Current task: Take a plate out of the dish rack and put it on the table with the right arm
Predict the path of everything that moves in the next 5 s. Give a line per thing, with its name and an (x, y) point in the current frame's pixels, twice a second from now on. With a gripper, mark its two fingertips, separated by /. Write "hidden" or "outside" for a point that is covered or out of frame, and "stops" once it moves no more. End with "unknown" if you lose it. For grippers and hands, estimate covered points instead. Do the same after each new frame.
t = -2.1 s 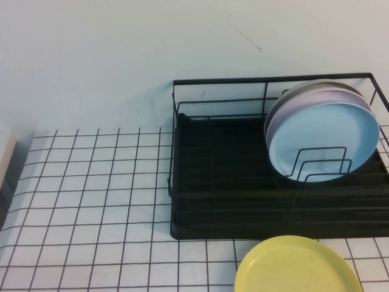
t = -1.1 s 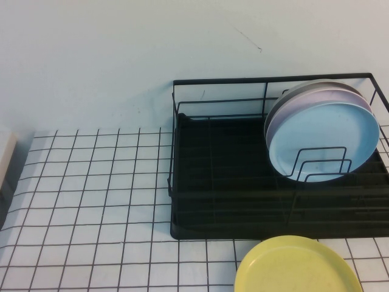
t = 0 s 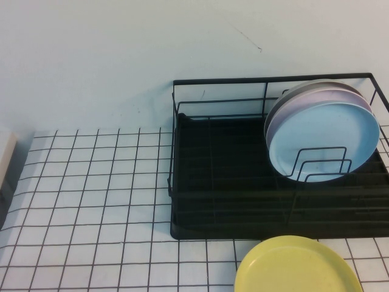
light blue plate: (324, 142) (324, 142) (324, 142) (324, 142) (324, 142) (319, 142) (341, 122) (370, 97) (332, 236) (302, 277) (301, 279)
robot's right gripper: outside outside outside (369, 110)/(376, 84) (347, 106)/(351, 83) (328, 110)/(332, 89) (332, 100)/(333, 94) outside (384, 209)/(388, 206) (338, 252)/(341, 251) (331, 257)/(340, 251)

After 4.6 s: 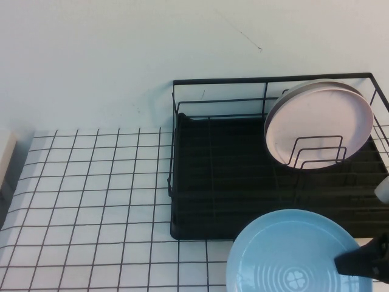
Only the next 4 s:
light blue plate: (300, 276) (301, 280) (298, 286) stops
robot's right gripper: (334, 250)/(337, 249) (329, 262)/(342, 253) (363, 243)/(370, 231) outside outside outside outside outside outside

